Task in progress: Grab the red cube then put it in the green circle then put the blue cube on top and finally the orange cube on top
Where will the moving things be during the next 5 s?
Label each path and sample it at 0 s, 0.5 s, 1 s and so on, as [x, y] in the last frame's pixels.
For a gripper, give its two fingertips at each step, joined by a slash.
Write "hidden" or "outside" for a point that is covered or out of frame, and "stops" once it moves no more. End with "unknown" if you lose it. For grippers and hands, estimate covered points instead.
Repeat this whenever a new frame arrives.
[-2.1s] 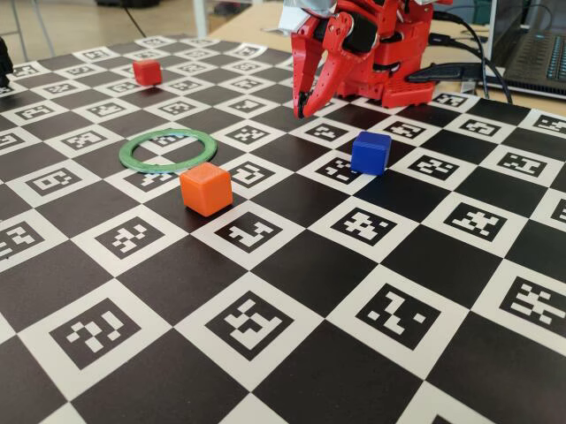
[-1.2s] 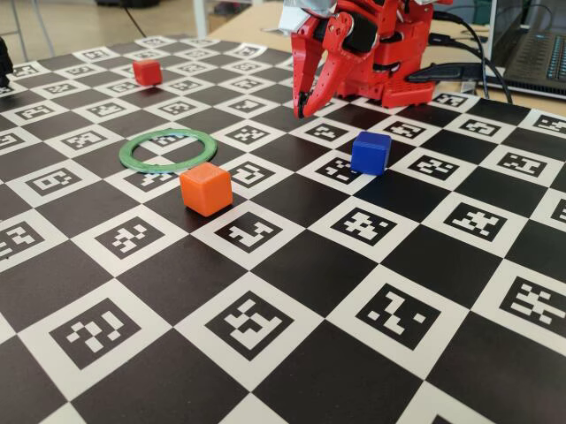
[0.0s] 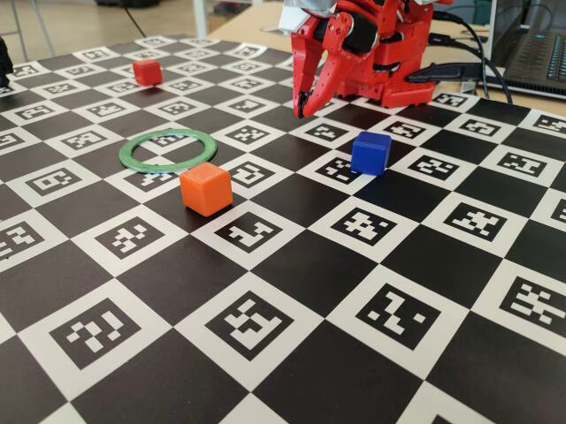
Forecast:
red robot gripper: [305, 116]/[298, 117] [305, 116]/[298, 117] [305, 116]/[298, 117] [305, 116]/[298, 117] [305, 116]/[298, 117] outside outside outside [117, 32]/[164, 26] [117, 43]/[165, 37] [118, 62]/[165, 55]

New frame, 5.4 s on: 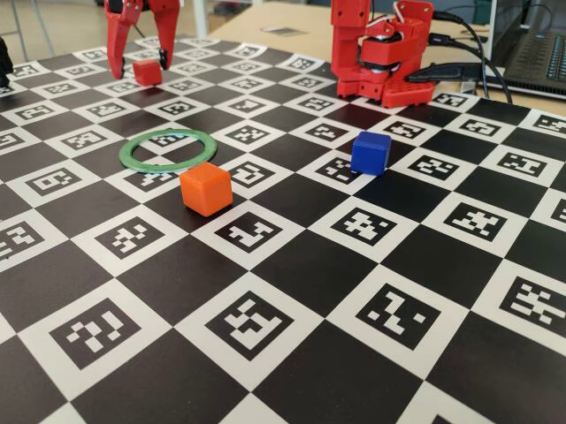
red cube: [148, 72] [148, 72] [148, 72] [150, 72] [151, 51] [154, 40] [159, 43] [165, 45] [169, 64] [168, 108] [165, 131]
red robot gripper: [119, 78]/[165, 70] [114, 81]/[164, 72] [111, 81]/[164, 73] [137, 81]/[164, 74] [138, 61]/[165, 54] [140, 51]/[168, 43] [144, 56]/[173, 46] [148, 61]/[178, 49] [150, 82]/[182, 67] [149, 124]/[183, 108] [147, 146]/[182, 130]

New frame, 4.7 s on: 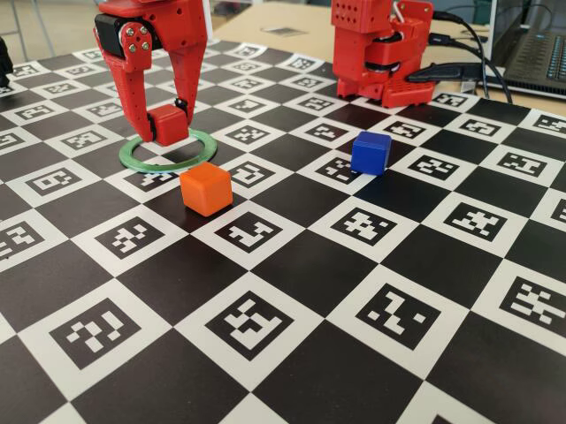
red robot gripper: [149, 141]/[184, 125] [148, 148]/[183, 132] [148, 151]/[182, 134] [148, 151]/[181, 134] [143, 154]/[184, 136] [126, 138]/[185, 119] [135, 57]/[200, 49] [235, 65]/[283, 57] [334, 74]/[367, 64] [361, 105]/[393, 90] [339, 152]/[380, 128]

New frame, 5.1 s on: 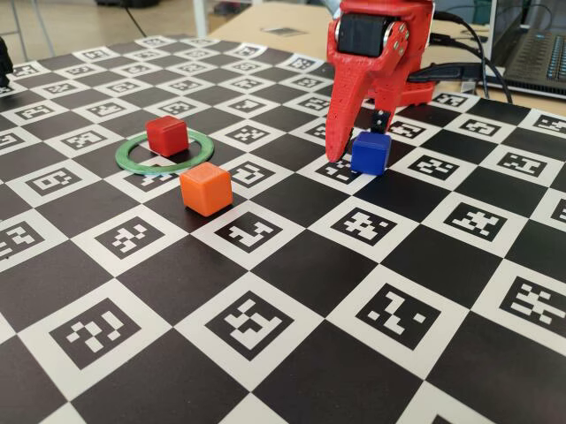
blue cube: [371, 154] [371, 154] [371, 154] [371, 154] [373, 150] [359, 132] [276, 60] [204, 26] [180, 54] [154, 77] [157, 94]
red robot gripper: [334, 161]/[378, 135] [339, 168]/[378, 141] [344, 176]/[378, 147] [348, 183]/[378, 153] [357, 175]/[379, 150] [346, 153]/[365, 133] [256, 80]/[286, 63] [180, 46]/[218, 32] [158, 73]/[196, 58] [132, 95]/[172, 82] [136, 112]/[174, 96]

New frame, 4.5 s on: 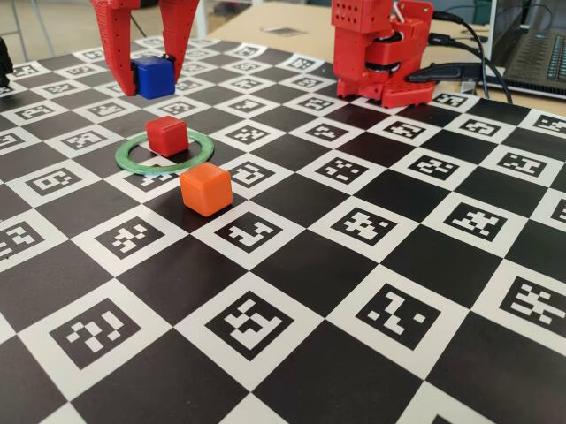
blue cube: [154, 77] [157, 94] [164, 102] stops
orange cube: [206, 189] [206, 189] [206, 189] [206, 189] [206, 189] [206, 189] [206, 189] [206, 189] [206, 189] [206, 189] [211, 177]
red robot gripper: [132, 95]/[172, 82] [136, 112]/[174, 96] [144, 121]/[180, 103] [145, 124]/[180, 106] [137, 127]/[180, 107] [129, 91]/[194, 74] [136, 107]/[208, 87] [148, 137]/[222, 111] [159, 166]/[236, 136] [162, 213]/[234, 178] [177, 200]/[237, 168]

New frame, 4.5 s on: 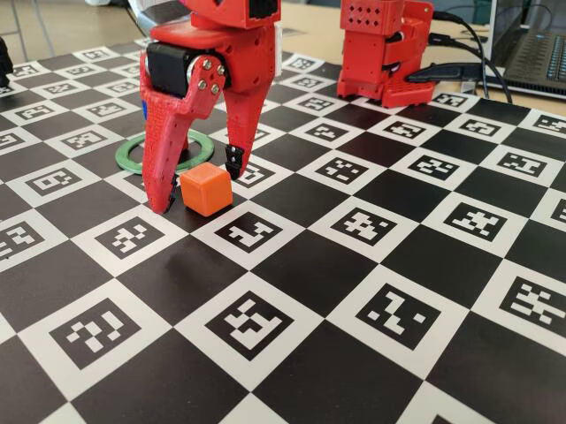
orange cube: [206, 189] [211, 177] [217, 165] [222, 154] [185, 90] [148, 26] [154, 54] [155, 69] [157, 74] stops
red robot gripper: [162, 213]/[234, 178] [177, 200]/[237, 168] [191, 188]/[239, 158] [206, 175]/[241, 148] [168, 107]/[204, 88] [129, 39]/[166, 28] [136, 66]/[174, 56] [137, 82]/[175, 72] [139, 87]/[177, 77] [129, 90]/[184, 77] [117, 91]/[189, 76]

